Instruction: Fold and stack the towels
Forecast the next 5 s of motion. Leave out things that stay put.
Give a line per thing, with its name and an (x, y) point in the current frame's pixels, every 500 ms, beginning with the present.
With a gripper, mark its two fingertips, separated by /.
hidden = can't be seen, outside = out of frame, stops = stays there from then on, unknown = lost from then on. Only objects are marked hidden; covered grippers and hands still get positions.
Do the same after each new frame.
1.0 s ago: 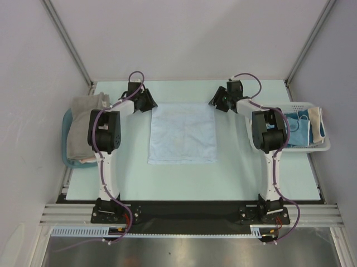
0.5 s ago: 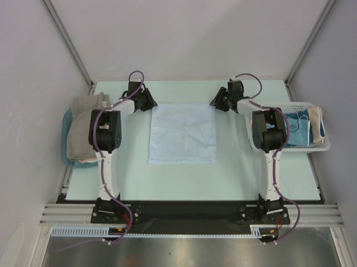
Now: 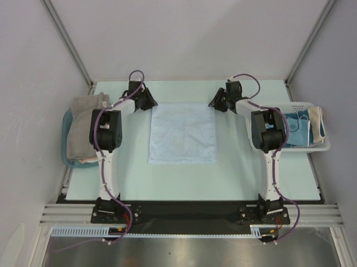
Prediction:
robot's left gripper: (153, 106)/(157, 105) (156, 105)/(156, 105) (157, 96)/(157, 96) (154, 99)/(154, 99) (153, 117)/(153, 117) (151, 124)/(151, 124) (149, 129)/(149, 129) (150, 137)/(151, 137) (145, 137)/(149, 135) (158, 136)/(162, 135) (158, 141)/(161, 140)
robot's right gripper: (210, 105)/(214, 107) (212, 106)/(212, 106) (214, 97)/(214, 97) (214, 103)/(214, 103) (217, 119)/(217, 119) (218, 127)/(218, 127) (218, 130)/(218, 130) (217, 138)/(218, 138) (217, 140)/(223, 141) (209, 132)/(215, 134) (210, 143)/(216, 144)

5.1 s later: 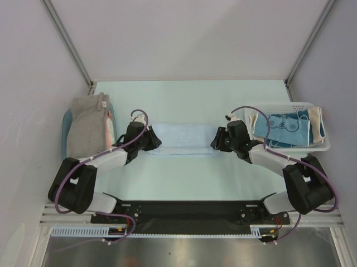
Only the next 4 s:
light blue towel: (184, 140) (184, 140) (184, 140) (189, 141) (208, 140) (236, 133) (260, 126) (270, 126) (280, 126)
robot's left gripper: (158, 143)/(161, 142) (160, 146)/(163, 145) (165, 141)/(168, 141) (159, 134)/(162, 134) (153, 143)/(156, 144) (151, 149)/(153, 150) stops
robot's right gripper: (211, 144)/(217, 145) (214, 139)/(223, 141) (205, 139)/(215, 140) (210, 140)/(210, 140) (230, 128)/(230, 128) (266, 119)/(266, 119) (289, 117)/(289, 117) (297, 118)/(297, 118) (311, 120)/(311, 120)

